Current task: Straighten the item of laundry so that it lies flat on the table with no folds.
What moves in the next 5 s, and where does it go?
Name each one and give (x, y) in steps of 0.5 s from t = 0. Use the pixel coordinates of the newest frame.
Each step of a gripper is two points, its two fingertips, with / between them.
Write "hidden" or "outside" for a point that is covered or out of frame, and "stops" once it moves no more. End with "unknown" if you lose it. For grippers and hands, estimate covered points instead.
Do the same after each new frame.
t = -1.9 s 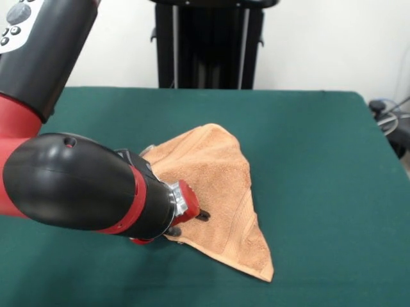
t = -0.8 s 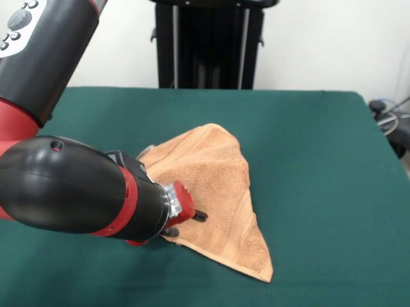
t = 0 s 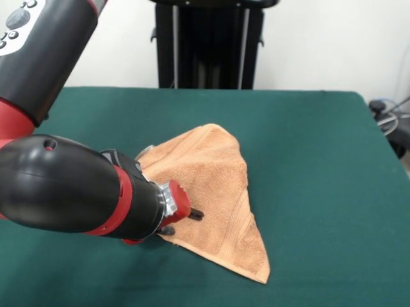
gripper: (197, 219)/(177, 231) (193, 214)/(172, 227) (187, 206)/(164, 219) (184, 204)/(161, 218) (179, 204)/(156, 217) (171, 200)/(149, 215) (166, 202)/(145, 217) (168, 205)/(148, 220) (175, 211)/(156, 225) stops

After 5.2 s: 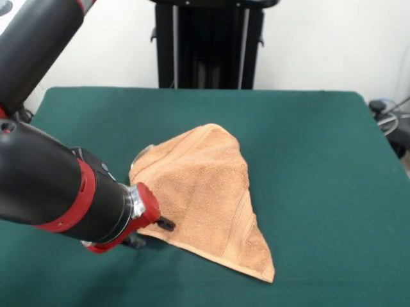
gripper: (169, 231)/(147, 245) (148, 269)/(119, 284) (132, 263)/(100, 279) (143, 235)/(114, 251) (159, 226)/(134, 241) (168, 234)/(146, 248) (163, 233)/(141, 247) (162, 223)/(141, 236) stops

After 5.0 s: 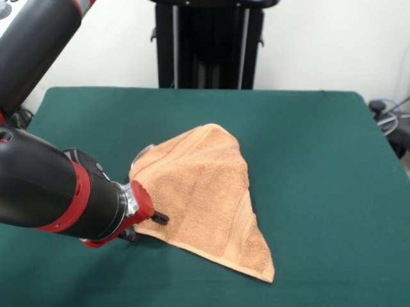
orange towel: (204, 198) (205, 198) (206, 197) (206, 197) (206, 197) (206, 197) (206, 198) (207, 200) (206, 203) (191, 203) (183, 202)
gripper: (163, 223)/(142, 236) (176, 218)/(156, 232) (190, 212)/(172, 226) (190, 211)/(172, 226) (191, 210)/(173, 225) (183, 217)/(183, 218) (184, 219)/(184, 219) (182, 224)/(182, 224) (185, 220)/(185, 220) (185, 181)/(185, 181) (182, 179)/(182, 179)

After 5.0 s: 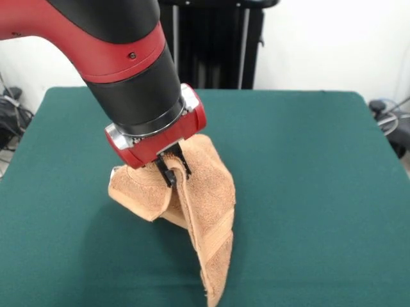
orange towel: (183, 202) (182, 207) (177, 205) (172, 202) (170, 203) (168, 201) (167, 196) (167, 188) (168, 182) (169, 178) (172, 173)
gripper: (182, 179)/(182, 179) (173, 202)/(173, 202) (161, 202)/(161, 202) (154, 203)/(154, 203) (154, 209)/(154, 209) (149, 212)/(149, 212) (153, 200)/(153, 200) (155, 184)/(155, 184) (160, 178)/(160, 178) (162, 177)/(162, 177) (163, 169)/(163, 169)

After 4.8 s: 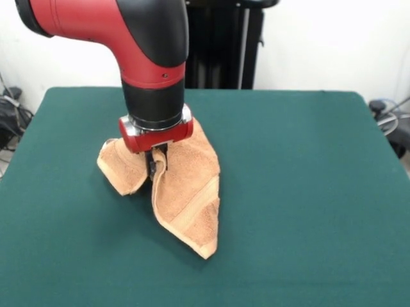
orange towel: (167, 175) (179, 170) (192, 168) (200, 169) (204, 170) (210, 171) (220, 170) (234, 169) (235, 168) (241, 167) (255, 167)
gripper: (159, 173)/(159, 173) (186, 163)/(186, 163) (224, 154)/(224, 154) (233, 156)/(233, 156) (239, 155)/(239, 155) (248, 156)/(248, 156) (264, 155)/(264, 155) (285, 153)/(285, 153) (287, 152)/(287, 152) (292, 151)/(292, 151) (313, 146)/(313, 146)

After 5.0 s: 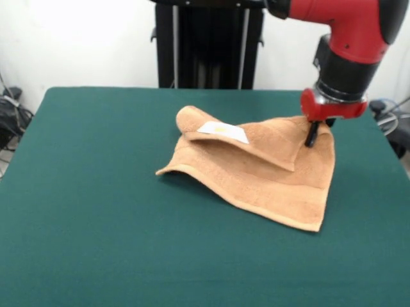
gripper: (313, 146)/(313, 146) (312, 146)/(312, 146) (319, 146)/(304, 147) (324, 146)/(304, 147) (330, 147)/(311, 147) (318, 155)/(298, 155) (314, 157)/(293, 156) (315, 157)/(294, 156) (319, 157)/(298, 156) (346, 153)/(326, 153) (370, 150)/(349, 150)

